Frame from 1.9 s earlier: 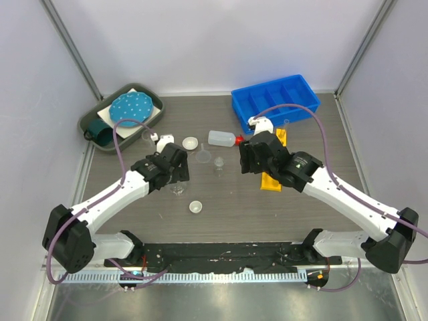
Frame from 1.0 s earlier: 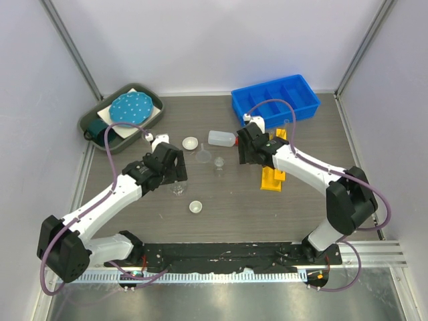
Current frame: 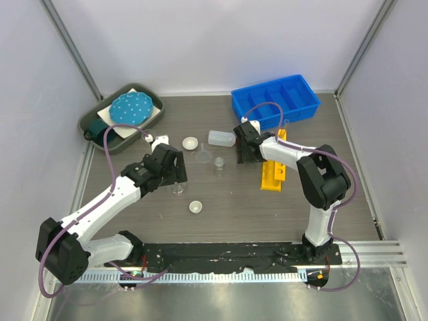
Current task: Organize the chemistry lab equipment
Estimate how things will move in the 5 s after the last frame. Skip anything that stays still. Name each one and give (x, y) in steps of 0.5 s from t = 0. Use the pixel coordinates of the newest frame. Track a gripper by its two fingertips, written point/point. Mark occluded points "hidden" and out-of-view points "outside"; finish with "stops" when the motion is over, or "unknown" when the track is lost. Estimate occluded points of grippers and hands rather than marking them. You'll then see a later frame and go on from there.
yellow test tube rack: (274, 160) (276, 160) (286, 157) (297, 157) (305, 158) (312, 158) (316, 158) stops
robot's right gripper: (244, 161)/(258, 160) (249, 159)/(263, 159) (257, 158)/(270, 158) (268, 153)/(282, 156) (275, 153)/(289, 156) (288, 153)/(301, 157) (287, 155)/(301, 159) (267, 127)/(283, 130) (257, 109)/(271, 116) (247, 111)/(259, 120) (246, 117)/(256, 124)

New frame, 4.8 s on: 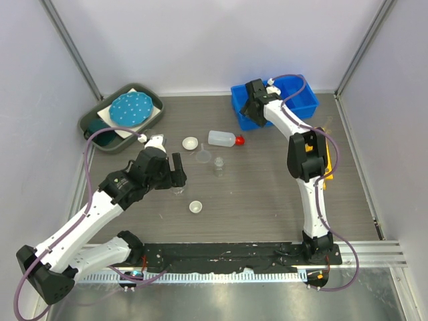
blue divided bin: (274, 102) (274, 102) (274, 103) (274, 104) (271, 104) (271, 107) (265, 110) (262, 111) (258, 115) (254, 121) (254, 131)
wash bottle with red cap: (225, 138) (225, 138) (225, 138) (225, 138) (225, 138) (224, 139) (224, 141) (223, 141) (221, 143) (215, 149) (216, 150)
robot's right gripper: (245, 116)/(257, 124) (250, 120)/(253, 123) (251, 120)/(255, 124) (257, 126)/(261, 129) (258, 128)/(263, 130) (268, 124)/(272, 125) (272, 121)/(275, 122) (272, 124)/(274, 125) (271, 136)/(273, 137) (271, 144)/(273, 145) (275, 155)/(278, 155)

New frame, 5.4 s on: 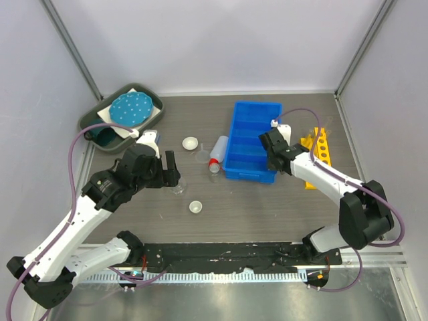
blue divided bin: (253, 142) (248, 155) (250, 166) (253, 172) (252, 175) (252, 175) (252, 175) (254, 175) stops
robot's left gripper: (157, 175)/(179, 175) (156, 176)/(178, 175) (156, 176)/(178, 176) (157, 176)/(179, 176) (157, 178)/(179, 177) (154, 181)/(179, 180) (143, 184)/(169, 183) stops
robot's right gripper: (275, 165)/(277, 165) (271, 180)/(274, 180) (271, 196)/(274, 196) (273, 204)/(276, 205) (266, 194)/(284, 197) (221, 158)/(244, 156) (198, 162)/(217, 157) (202, 169)/(221, 163) (206, 177)/(222, 171) (208, 177)/(219, 173) (208, 177)/(219, 173)

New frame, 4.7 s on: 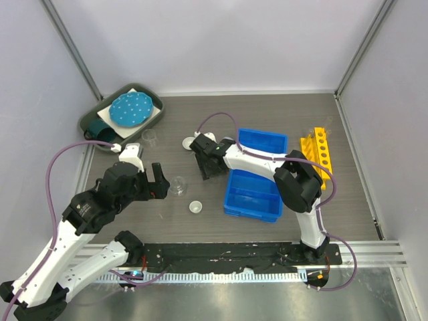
small glass bottle: (215, 172) (213, 173) (222, 159) (248, 144) (254, 142) (253, 142) (250, 142) (246, 142) (244, 140) hidden hidden
robot's left gripper: (144, 184)/(169, 183) (144, 184)/(169, 183) (146, 184)/(171, 183) (150, 183)/(174, 183) (152, 183)/(177, 183) (155, 181)/(180, 182) (157, 180)/(181, 180) (157, 180)/(181, 180) (156, 179)/(180, 179) (154, 179)/(179, 178) (158, 183)/(180, 180)
robot's right gripper: (208, 177)/(219, 173) (205, 178)/(216, 174) (212, 162)/(225, 159) (245, 143)/(258, 144) (251, 140)/(263, 142) (247, 146)/(258, 147) (244, 143)/(255, 145) (239, 143)/(251, 144) (236, 139)/(251, 140) (212, 137)/(230, 133) (212, 160)/(229, 154)

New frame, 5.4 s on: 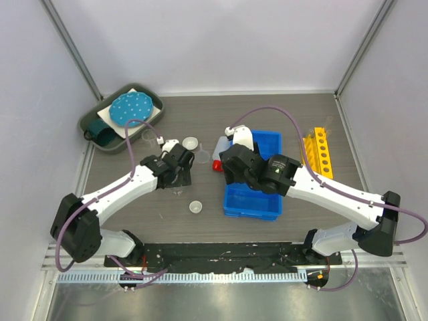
round glass flask: (178, 186) (178, 186) (178, 186) (178, 186) (178, 186) (179, 185) (181, 177) (203, 153) (232, 142) (253, 140) (262, 141)
robot's left gripper: (165, 183)/(184, 181) (172, 181)/(185, 179) (174, 180)/(183, 179) (173, 179)/(182, 178) (173, 180)/(181, 179) (175, 181)/(180, 180) (176, 177)/(181, 176) (197, 145)/(203, 144) (234, 131)/(240, 131) (251, 135)/(256, 135) (259, 135)/(264, 136)
robot's right gripper: (229, 171)/(247, 165) (234, 175)/(252, 169) (234, 176)/(251, 170) (233, 178)/(250, 172) (233, 179)/(250, 173) (233, 181)/(250, 175) (236, 181)/(253, 175) (254, 182)/(271, 180) (266, 187)/(284, 187) (266, 186)/(284, 186) (263, 184)/(281, 184)

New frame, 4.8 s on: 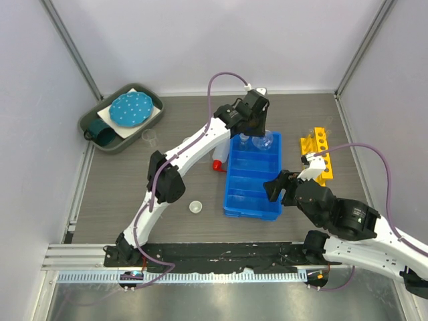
robot's left gripper: (258, 133)/(264, 133) (259, 138)/(264, 139) (259, 141)/(264, 142) (257, 141)/(268, 143) (258, 139)/(270, 141) (237, 131)/(252, 132) (178, 162)/(196, 163) (148, 183)/(167, 180) (140, 187)/(160, 183) stops
robot's right gripper: (264, 184)/(282, 184) (263, 184)/(281, 184) (263, 185)/(281, 185) (263, 188)/(281, 187) (263, 187)/(281, 186) (255, 184)/(274, 182) (220, 167)/(241, 162) (203, 152)/(222, 148) (196, 150)/(212, 146) (202, 144)/(207, 143) (203, 146)/(204, 145)

